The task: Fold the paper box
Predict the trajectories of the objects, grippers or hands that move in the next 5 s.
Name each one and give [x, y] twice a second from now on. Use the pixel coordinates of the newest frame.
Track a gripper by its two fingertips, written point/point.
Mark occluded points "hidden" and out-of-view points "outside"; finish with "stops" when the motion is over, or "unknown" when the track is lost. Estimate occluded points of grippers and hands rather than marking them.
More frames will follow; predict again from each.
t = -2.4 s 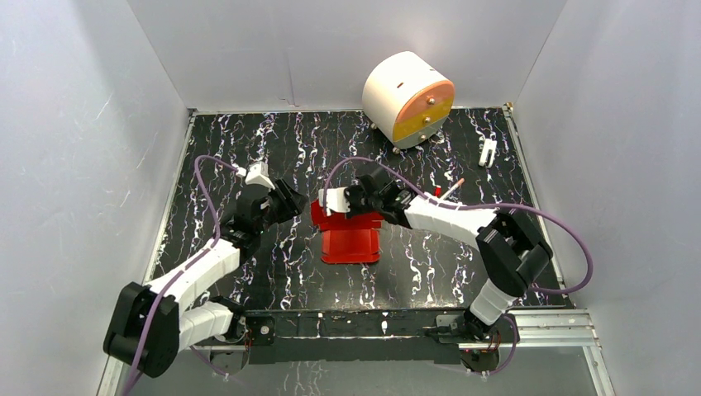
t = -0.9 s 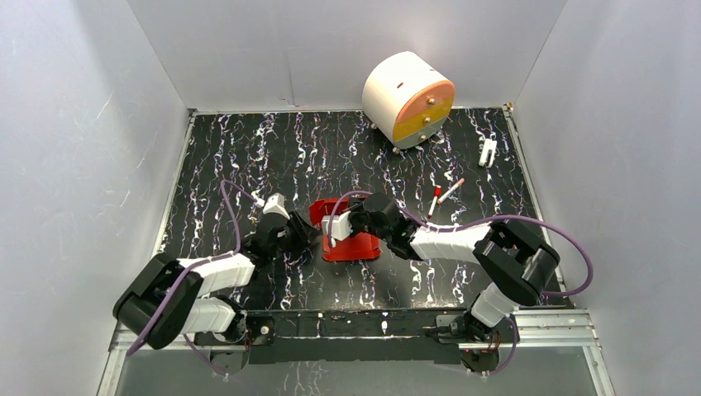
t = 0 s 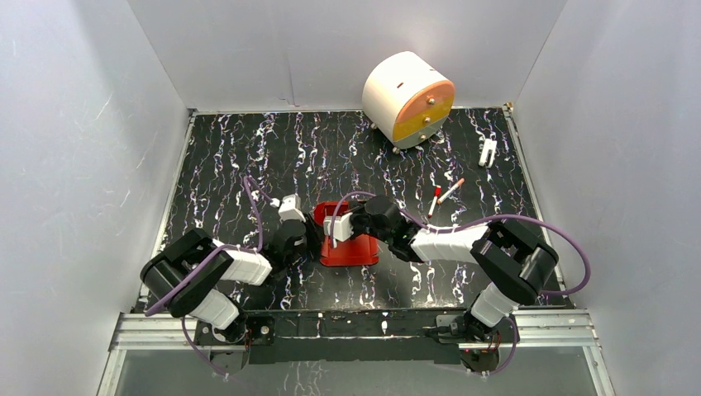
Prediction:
robot's left gripper: [322, 229]/[325, 228] [326, 229]/[329, 229] [319, 223]/[330, 222] [302, 215]/[315, 213] [313, 217]/[315, 217] [316, 205]/[316, 205] [325, 216]/[325, 216] [328, 222]/[328, 222] [310, 206]/[319, 209] [293, 215]/[302, 215] [311, 223]/[319, 225]

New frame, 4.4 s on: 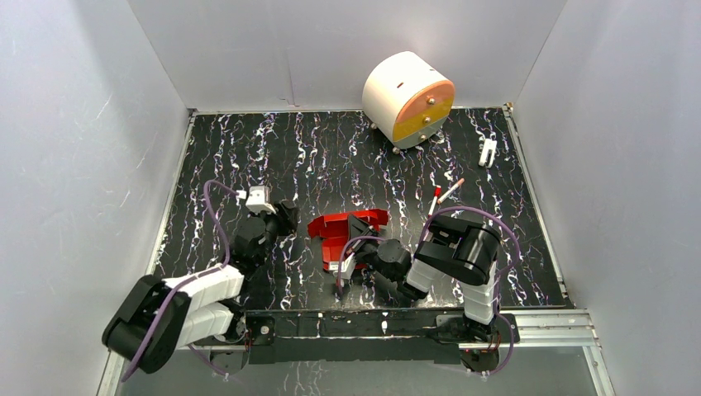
robot's left gripper: [288, 207]/[297, 207] [308, 221]/[315, 223] [316, 224]/[323, 227] [320, 226]/[326, 229] [324, 222]/[330, 225] [324, 219]/[327, 220] [319, 212]/[321, 212] [314, 210]/[316, 210] [313, 213]/[314, 213] [317, 215]/[317, 215] [327, 218]/[327, 218]
robot's right gripper: [348, 217]/[348, 217] [348, 217]/[348, 217] [348, 217]/[348, 217] [349, 217]/[349, 217] [347, 217]/[347, 217] [346, 216]/[346, 216] [342, 218]/[342, 218] [336, 218]/[336, 218] [337, 222]/[337, 219] [336, 228]/[344, 205] [338, 205]/[352, 189]

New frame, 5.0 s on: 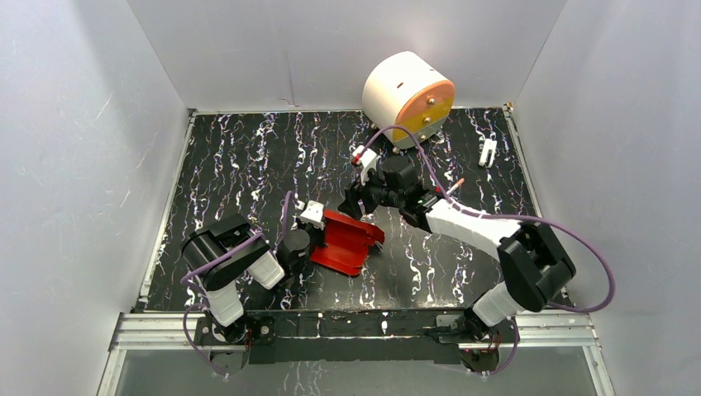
robot's left gripper: [327, 218]/[328, 218] [329, 217]/[329, 218] [325, 214]/[325, 214] [324, 215]/[324, 215] [317, 219]/[325, 221] [306, 222]/[321, 225] [317, 231]/[331, 234] [344, 234]/[357, 235] [356, 232]/[367, 231] [364, 228]/[371, 228] [365, 224]/[369, 224]
robot's right gripper: [338, 207]/[352, 192] [337, 221]/[347, 212] [337, 218]/[345, 213] [337, 215]/[345, 211] [339, 221]/[347, 215] [343, 214]/[354, 205] [354, 212]/[366, 203] [374, 229]/[386, 220] [378, 226]/[385, 220] [378, 224]/[381, 222] [378, 225]/[379, 224]

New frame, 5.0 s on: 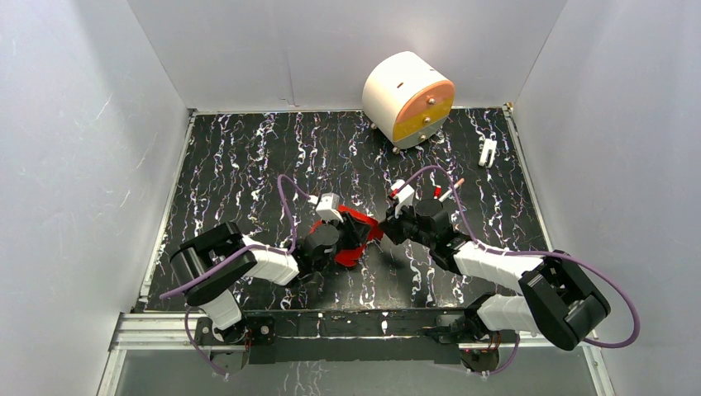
red paper box: [345, 235] [344, 235] [340, 233] [332, 231] [329, 231] stops
robot's left gripper: [365, 224]/[369, 224] [365, 221]/[370, 221] [365, 220]/[365, 220] [359, 222]/[359, 222] [355, 220]/[355, 220] [355, 220]/[355, 220] [350, 221]/[351, 222] [340, 228]/[353, 236] [345, 230]/[362, 241] [345, 228]/[355, 234] [341, 225]/[346, 227]
robot's right gripper: [378, 225]/[379, 224] [377, 225]/[377, 224] [375, 225]/[375, 225] [368, 221]/[373, 217] [363, 226]/[372, 219] [363, 228]/[373, 222] [364, 227]/[365, 227] stops

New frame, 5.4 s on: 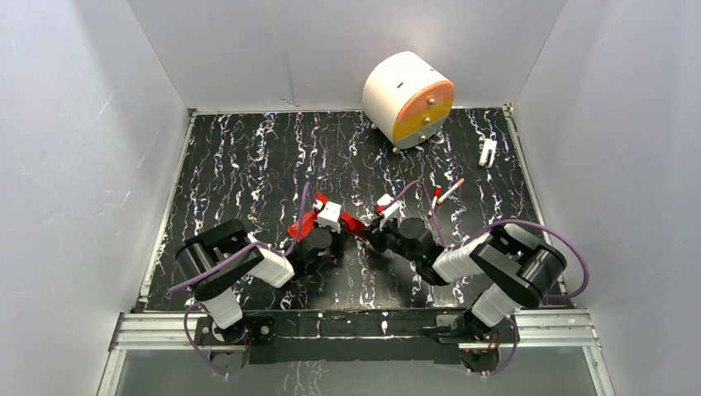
robot's left gripper: [343, 228]/[346, 229] [343, 229]/[343, 229] [341, 229]/[341, 229] [342, 230]/[342, 230] [341, 228]/[343, 229] [332, 229]/[341, 232] [317, 222]/[330, 222] [323, 215]/[328, 211] stops
robot's right gripper: [361, 230]/[362, 229] [357, 232]/[363, 225] [361, 221]/[367, 213] [348, 235]/[352, 227] [345, 233]/[349, 224] [344, 232]/[348, 223] [345, 235]/[349, 226] [344, 241]/[349, 231] [342, 240]/[347, 230] [341, 242]/[346, 231] [331, 246]/[338, 233]

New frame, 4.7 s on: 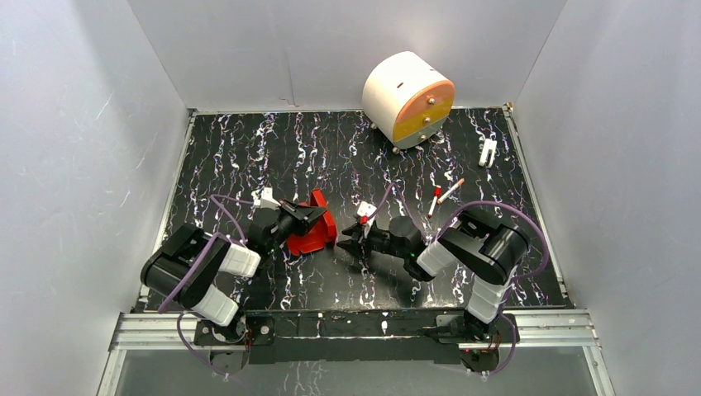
red paper box: [311, 226] [313, 228] [315, 231] [318, 233] [322, 235] [326, 239] [330, 242] [333, 246] [332, 254] stops
robot's left gripper: [325, 209]/[325, 209] [327, 212]/[327, 212] [327, 213]/[327, 213] [326, 214]/[326, 214] [328, 218]/[328, 218] [327, 218]/[327, 218] [325, 225]/[326, 219] [305, 225]/[313, 219] [305, 220]/[321, 217] [321, 222]/[335, 217] [325, 230]/[336, 225]
robot's right gripper: [336, 243]/[342, 231] [330, 244]/[337, 232] [330, 236]/[340, 226] [335, 230]/[346, 222] [339, 227]/[349, 220] [342, 223]/[346, 220] [343, 219]/[346, 217] [342, 218]/[344, 216] [338, 227]/[340, 225] stops

